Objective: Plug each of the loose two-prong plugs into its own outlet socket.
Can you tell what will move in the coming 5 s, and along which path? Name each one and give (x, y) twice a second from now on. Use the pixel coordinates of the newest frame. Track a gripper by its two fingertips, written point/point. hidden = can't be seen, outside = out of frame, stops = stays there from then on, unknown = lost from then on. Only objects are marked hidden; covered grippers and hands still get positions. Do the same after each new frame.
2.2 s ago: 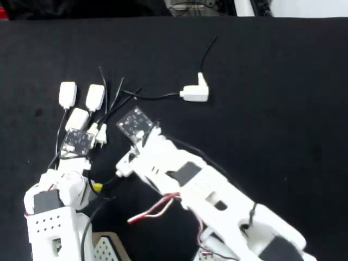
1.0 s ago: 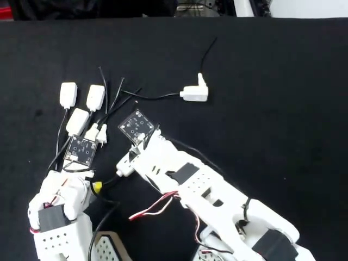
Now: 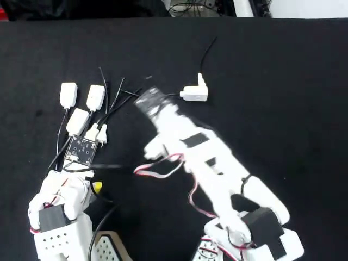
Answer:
white outlet socket with black cord: (157, 147) (176, 122) (194, 110) (197, 114) stops
white outlet socket with black cord: (95, 98) (95, 98) (95, 98) (95, 98) (95, 98) (95, 98) (95, 98) (95, 98) (94, 98) (90, 89) (91, 82)
white two-prong plug with black cord: (102, 135) (102, 135) (102, 135) (102, 135) (102, 135) (102, 135) (102, 135) (103, 135) (99, 134) (96, 128) (95, 119)
left gripper: (102, 184)/(82, 177) (102, 184)/(82, 177) (102, 184)/(81, 177) (102, 183)/(81, 176) (98, 163)/(72, 160) (103, 140)/(75, 137) (108, 99)/(85, 101) (112, 98)/(88, 99) (104, 98)/(87, 97) (100, 88)/(83, 88) (101, 80)/(84, 80)
right gripper: (159, 142)/(167, 136) (179, 116)/(188, 112) (198, 102)/(209, 100) (200, 103)/(211, 101) (201, 105)/(219, 102) (202, 108)/(222, 105) stops

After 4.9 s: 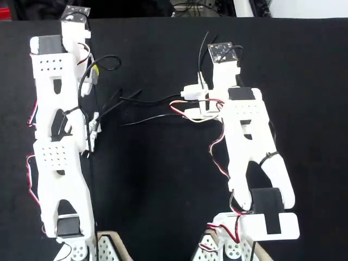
white outlet socket with black cord: (87, 83) (105, 82) (115, 130) (120, 189) (117, 187) stops
white two-prong plug with black cord: (94, 123) (101, 105) hidden (96, 93) (96, 93) (96, 93) (96, 93) hidden hidden (96, 93) (96, 93)
white two-prong plug with black cord: (89, 133) hidden hidden (86, 132) hidden hidden (88, 145) (94, 147) (114, 150) (134, 153) (136, 161)
left gripper: (96, 80)/(80, 80) (119, 79)/(100, 76) (130, 129)/(111, 123) (132, 195)/(115, 181) (119, 172)/(101, 162) (104, 150)/(85, 145) (100, 150)/(81, 146) (105, 152)/(89, 147) (125, 155)/(109, 151) (146, 157)/(130, 154) (158, 170)/(131, 160)
right gripper: (202, 108)/(222, 105) (202, 108)/(222, 105) (202, 108)/(222, 105) (202, 108)/(222, 105) (202, 108)/(222, 105) (202, 108)/(222, 105) (202, 108)/(222, 105) (202, 108)/(222, 105) (203, 110)/(222, 107) (204, 112)/(223, 109) (198, 120)/(217, 116)

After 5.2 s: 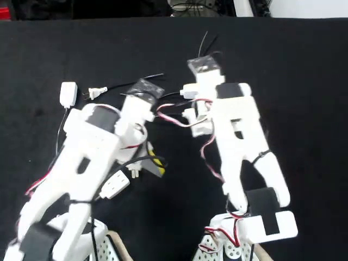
white two-prong plug with black cord: (135, 165) (134, 165) (134, 166) (129, 166) (127, 167) hidden hidden hidden (140, 145) (137, 143) (134, 140)
left gripper: (163, 176)/(130, 163) (118, 190)/(90, 186) (112, 199)/(86, 195) (113, 201)/(87, 196) (113, 201)/(87, 196) (112, 201)/(87, 196) (112, 201)/(87, 196) (112, 200)/(87, 195) (111, 198)/(86, 194) (118, 176)/(89, 174) (127, 149)/(93, 150)
right gripper: (195, 124)/(214, 120) (148, 148)/(168, 141) (132, 161)/(150, 155) (124, 167)/(136, 163) (123, 169)/(134, 164) (117, 176)/(128, 170) (117, 174)/(127, 168) (124, 166)/(135, 160) (136, 154)/(146, 149) (134, 148)/(145, 143) (129, 144)/(140, 140)

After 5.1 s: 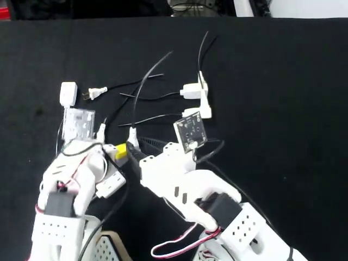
white outlet socket with black cord: (111, 184) (111, 184) (111, 184) (111, 184) (111, 184) (111, 184) (111, 184) (111, 184) (110, 183) (110, 178) (121, 157)
white two-prong plug with black cord: (133, 140) (132, 141) (131, 142) (132, 146) (138, 152) (154, 138) hidden hidden hidden hidden hidden
left gripper: (128, 144)/(94, 145) (128, 149)/(92, 147) (127, 154)/(91, 149) (126, 150)/(86, 145) (124, 139)/(78, 140) (121, 146)/(76, 144) (115, 174)/(86, 164) (113, 195)/(95, 180) (122, 192)/(102, 177) (120, 186)/(105, 172) (131, 163)/(116, 151)
right gripper: (128, 144)/(139, 139) (126, 144)/(138, 140) (125, 145)/(137, 140) (124, 148)/(137, 143) (131, 152)/(139, 146) (149, 138)/(158, 132) (163, 136)/(173, 130) (175, 134)/(185, 129) (176, 133)/(186, 129) (180, 131)/(190, 126) (186, 126)/(197, 122)

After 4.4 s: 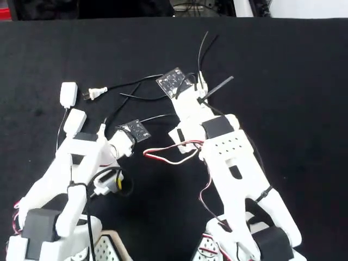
white outlet socket with black cord: (108, 182) (119, 161) (126, 155) (129, 157) stops
left gripper: (118, 190)/(103, 176) (128, 167)/(114, 155) (140, 163)/(122, 149) (138, 163)/(114, 148) (116, 161)/(89, 149) (91, 172)/(67, 166) (93, 174)/(71, 174) (92, 173)/(72, 174) (91, 170)/(72, 170) (90, 167)/(73, 166) (90, 167)/(73, 166)
right gripper: (179, 132)/(189, 127) (185, 127)/(195, 123) (202, 119)/(213, 116) (202, 118)/(213, 115) (176, 130)/(185, 126) (140, 153)/(148, 146) (132, 156)/(140, 150) (129, 155)/(138, 149) stops

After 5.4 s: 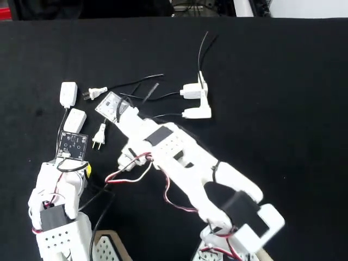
white outlet socket with black cord: (197, 113) (197, 113) (200, 109) (201, 107) stops
white outlet socket with black cord: (131, 158) (135, 158) (174, 136) (190, 127) stops
white outlet socket with black cord: (75, 122) (75, 122) (75, 122) (75, 122) (75, 122) (75, 123) (80, 123) (84, 124) (82, 127) (80, 130) (79, 132)
left gripper: (90, 167)/(73, 166) (90, 167)/(73, 166) (90, 167)/(73, 166) (89, 160)/(70, 159) (88, 148)/(66, 146) (88, 138)/(64, 135) (90, 135)/(69, 129) (91, 132)/(75, 124) (96, 137)/(74, 128) (100, 141)/(73, 132) (102, 144)/(73, 134)
right gripper: (130, 153)/(139, 147) (134, 152)/(143, 145) (175, 130)/(185, 124) (195, 120)/(207, 115) (201, 120)/(215, 114) (206, 120)/(221, 113) stops

